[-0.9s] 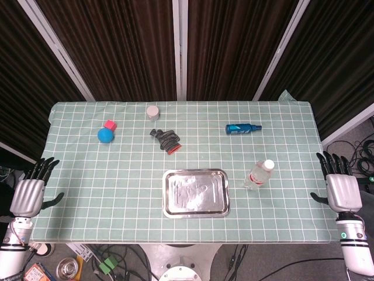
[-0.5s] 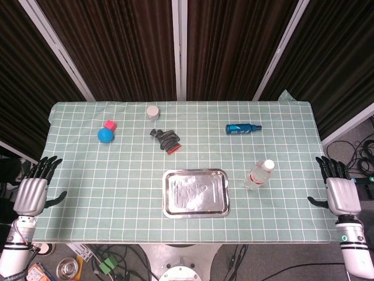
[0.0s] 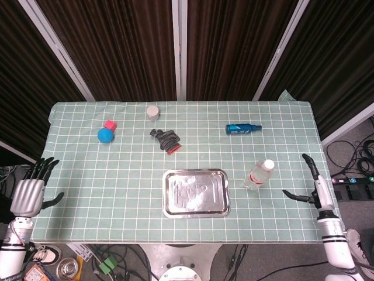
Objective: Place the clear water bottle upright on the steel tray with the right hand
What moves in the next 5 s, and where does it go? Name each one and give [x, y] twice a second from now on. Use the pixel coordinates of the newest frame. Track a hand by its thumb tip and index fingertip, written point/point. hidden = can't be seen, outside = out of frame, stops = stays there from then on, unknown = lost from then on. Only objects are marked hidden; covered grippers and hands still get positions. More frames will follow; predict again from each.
clear water bottle: [258, 175] [258, 175] [257, 172] [257, 163] [256, 156] [257, 159] [246, 163] [227, 162] [257, 158] [224, 166] [202, 175]
left robot hand: [64, 193]/[59, 160] [60, 193]/[56, 160] [58, 193]/[54, 161] [60, 194]/[56, 161] [63, 194]/[59, 162] [62, 194]/[58, 161] [61, 195]/[57, 163] [60, 197]/[56, 164] [62, 198]/[57, 165] [59, 198]/[54, 166] [56, 198]/[51, 165]
right robot hand: [283, 190]/[303, 155] [258, 186]/[269, 157] [243, 178]/[248, 160] [241, 167]/[246, 159] [238, 162]/[243, 152] [239, 164]/[244, 155] [230, 169]/[234, 161] [212, 170]/[216, 161] [240, 164]/[245, 156] [210, 174]/[213, 163] [189, 182]/[193, 169]

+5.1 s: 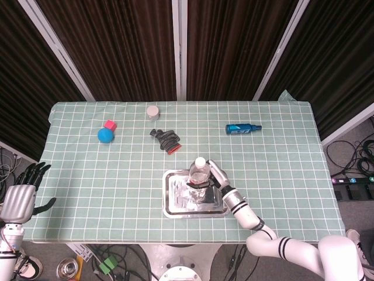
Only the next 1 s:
clear water bottle: [199, 176] [201, 184] [201, 185]
right robot hand: [186, 183]/[190, 170] [193, 195]/[191, 161] [244, 195]/[238, 155]

